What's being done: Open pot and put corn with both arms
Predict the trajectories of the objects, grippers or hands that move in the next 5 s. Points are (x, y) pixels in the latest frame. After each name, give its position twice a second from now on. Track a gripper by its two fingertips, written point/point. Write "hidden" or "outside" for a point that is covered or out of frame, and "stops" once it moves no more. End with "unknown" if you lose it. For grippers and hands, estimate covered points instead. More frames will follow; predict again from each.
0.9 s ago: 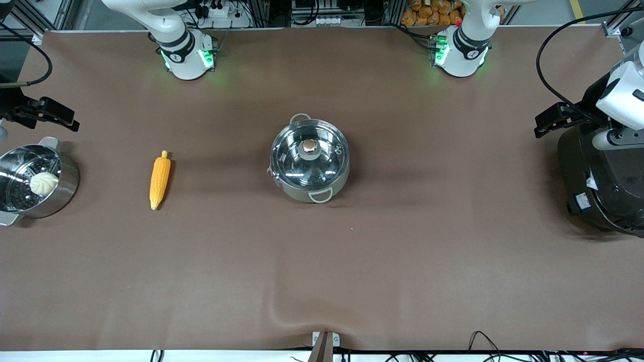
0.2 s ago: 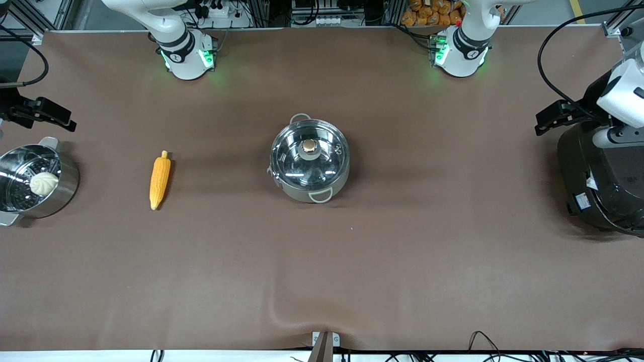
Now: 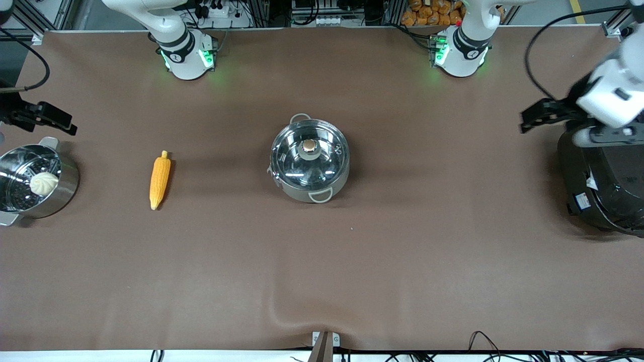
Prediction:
yellow corn cob: (160, 180) (160, 180) (160, 180) (160, 180) (160, 180) (160, 180) (160, 180) (160, 180) (161, 179) (153, 180) (182, 173)
glass pot lid: (310, 154) (310, 154) (310, 154) (310, 154) (310, 154) (310, 154) (316, 156) (343, 163) (370, 170) (412, 182) (437, 191)
robot's left gripper: (524, 131)/(565, 128) (404, 144)/(439, 136) (320, 155)/(349, 142) (301, 152)/(325, 139) (299, 153)/(321, 140) (300, 152)/(320, 141) (302, 152)/(316, 144) (299, 150)/(313, 143) (336, 151)/(352, 143) (408, 180)/(424, 171) (436, 190)/(450, 181)
robot's right gripper: (35, 128)/(74, 131) (58, 153)/(94, 156) (97, 179)/(128, 180) (125, 184)/(153, 184) (136, 187)/(163, 186) (143, 183)/(168, 183) (146, 182)/(170, 181) (152, 182)/(168, 181) (160, 181)/(169, 181) (148, 182)/(158, 181) (175, 177)/(186, 177)

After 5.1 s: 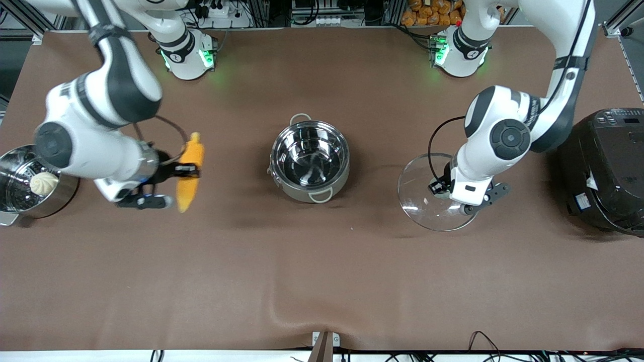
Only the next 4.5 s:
yellow corn cob: (189, 172) (247, 153) (287, 146) (309, 154) stops
glass pot lid: (439, 192) (443, 186) (457, 182) stops
robot's left gripper: (435, 190)/(449, 182) (439, 185)/(451, 178) (456, 179)/(468, 173) (464, 188)/(483, 178) (513, 179)/(546, 170) (543, 164)/(582, 159) (546, 147)/(587, 143) (541, 141)/(582, 137) (546, 137)/(588, 134) (545, 133)/(587, 131)
robot's right gripper: (185, 174)/(196, 174) (241, 155)/(253, 156) (283, 147)/(295, 147) (301, 150)/(313, 151) (299, 151)/(320, 153) (290, 157)/(319, 160) (199, 151)/(233, 158) (68, 154)/(107, 155) (23, 152)/(63, 150) (26, 145)/(65, 144)

